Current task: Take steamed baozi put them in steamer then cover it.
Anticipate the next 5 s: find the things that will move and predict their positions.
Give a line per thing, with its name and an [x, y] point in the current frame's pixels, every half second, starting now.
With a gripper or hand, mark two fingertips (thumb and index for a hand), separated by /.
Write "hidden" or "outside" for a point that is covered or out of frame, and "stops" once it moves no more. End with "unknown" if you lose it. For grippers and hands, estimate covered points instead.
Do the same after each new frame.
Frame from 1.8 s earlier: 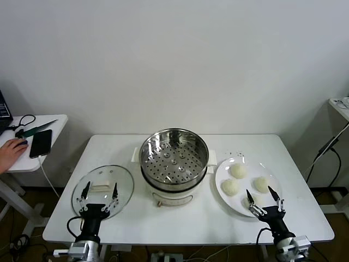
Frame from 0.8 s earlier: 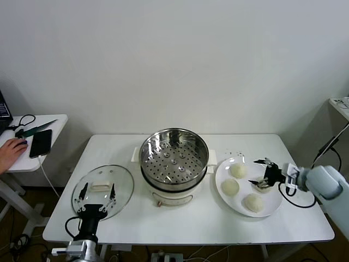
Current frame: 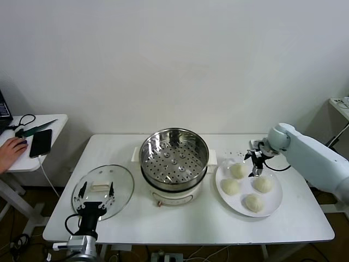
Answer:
white baozi: [238, 171] [238, 171] [238, 170] [239, 165] [236, 140] [206, 128] [183, 132] [175, 145] [175, 149] stops
robot's left gripper: [86, 182]/[111, 182] [85, 183]/[110, 183] [86, 184]/[111, 184] [86, 185]/[111, 185] [85, 185]/[110, 186] [85, 187]/[111, 188] [84, 190]/[109, 191] [84, 191]/[109, 192] [85, 192]/[110, 193] [87, 193]/[112, 194] [88, 190]/[113, 192]
robot's right gripper: [245, 160]/[248, 177] [241, 163]/[245, 180] [239, 165]/[242, 178] [239, 159]/[243, 172] [232, 127]/[240, 139] [196, 116]/[210, 124] [171, 131]/[186, 134] [168, 145]/[183, 146] [167, 146]/[186, 147] [171, 134]/[191, 135] [207, 124]/[222, 139]

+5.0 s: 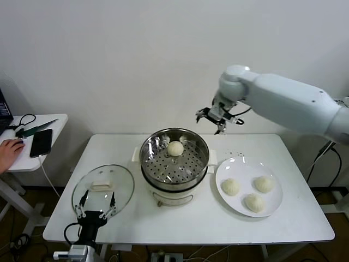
white baozi: [231, 187] [231, 187] [231, 187] [231, 187] [231, 173] [232, 158] [223, 150] [198, 154] [174, 158] [159, 161] [158, 163]
robot's left gripper: [88, 190]/[113, 192] [88, 192]/[114, 193] [89, 196]/[114, 198] [89, 198]/[114, 200] [89, 198]/[114, 200] [92, 197]/[116, 199] [96, 196]/[120, 199] [98, 194]/[122, 198] stops
robot's right gripper: [207, 124]/[222, 139] [236, 156]/[244, 175] [237, 177]/[242, 196] [231, 179]/[235, 197] [231, 180]/[235, 195] [235, 162]/[237, 177] [220, 128]/[223, 143] [181, 127]/[185, 143] [162, 146]/[166, 161] [159, 156]/[163, 171] [162, 151]/[168, 169]

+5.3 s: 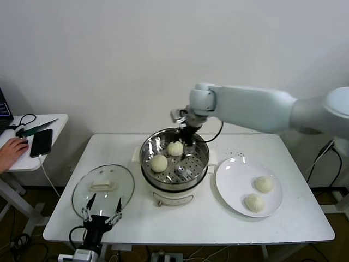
white baozi: [254, 202] [254, 202] [254, 202] [254, 202] [254, 202] [252, 200] [246, 161] [215, 160] [183, 159] [181, 164] [178, 169]
robot's right gripper: [181, 141]/[188, 160] [226, 153]/[234, 173] [250, 180]/[258, 200] [256, 193]/[264, 213] [252, 193]/[260, 212] [251, 191]/[258, 208] [239, 152]/[252, 165] [200, 136]/[218, 142] [173, 160]/[192, 160] [167, 176]/[186, 174] [165, 175]/[186, 172]

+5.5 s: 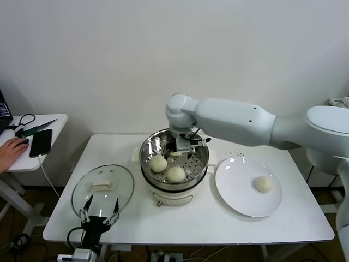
white baozi: [263, 184] [263, 184] [263, 184] [263, 184] [263, 184] [263, 183] [257, 168] [229, 135] [197, 135] [191, 152] [190, 159]
human hand: [5, 144]/[19, 138] [3, 144]/[14, 139] [1, 144]/[10, 139] [1, 145]/[10, 140] [1, 145]/[10, 140] [2, 144]/[13, 139] [3, 143]/[15, 136] stops
robot's left gripper: [93, 196]/[117, 198] [94, 195]/[118, 198] [93, 195]/[118, 198] [93, 198]/[118, 202] [93, 200]/[118, 203] [94, 199]/[118, 202] [95, 199]/[120, 203] [101, 197]/[126, 201] [102, 196]/[126, 200] [100, 196]/[124, 200] [99, 196]/[124, 199]
robot's right gripper: [168, 157]/[189, 158] [201, 130]/[215, 146] [247, 151]/[254, 170] [265, 170]/[270, 189] [264, 175]/[268, 193] [262, 177]/[265, 193] [258, 163]/[261, 178] [228, 124]/[230, 139] [196, 130]/[198, 145] [189, 147]/[193, 162] [189, 154]/[193, 169]

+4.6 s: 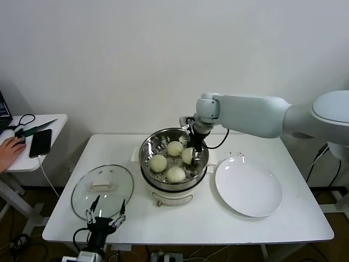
robot's left gripper: [100, 196]/[124, 200] [99, 196]/[124, 199] [100, 194]/[124, 198] [97, 194]/[122, 198] [95, 190]/[121, 194] [93, 185]/[117, 192] [94, 178]/[108, 192] [101, 175]/[104, 189] [100, 172]/[102, 187] [98, 168]/[100, 182] [99, 168]/[101, 178]
robot's right gripper: [190, 150]/[193, 164] [189, 152]/[193, 169] [191, 145]/[195, 162] [189, 130]/[189, 148] [201, 109]/[193, 127] [229, 112]/[213, 125] [253, 138]/[235, 146] [264, 163]/[246, 168] [267, 171]/[249, 176] [264, 173]/[245, 179] [263, 175]/[244, 180]

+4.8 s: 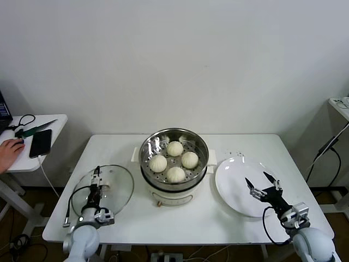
glass lid with white handle: [103, 192] [102, 191] [96, 187] [86, 178] [95, 166] [126, 161] [158, 156] [173, 155] stops
robot's left gripper: [98, 166]/[101, 179] [100, 170]/[102, 176] [98, 169]/[98, 170] [83, 161]/[83, 162] [86, 139]/[87, 141] [124, 126]/[124, 128] [157, 129]/[157, 131] [172, 133]/[172, 134] [175, 134]/[175, 135] stops
robot's right gripper: [263, 174]/[245, 180] [262, 175]/[243, 181] [262, 175]/[244, 181] [265, 172]/[246, 178] [265, 170]/[246, 176] [269, 169]/[251, 175] [275, 169]/[256, 175] stops

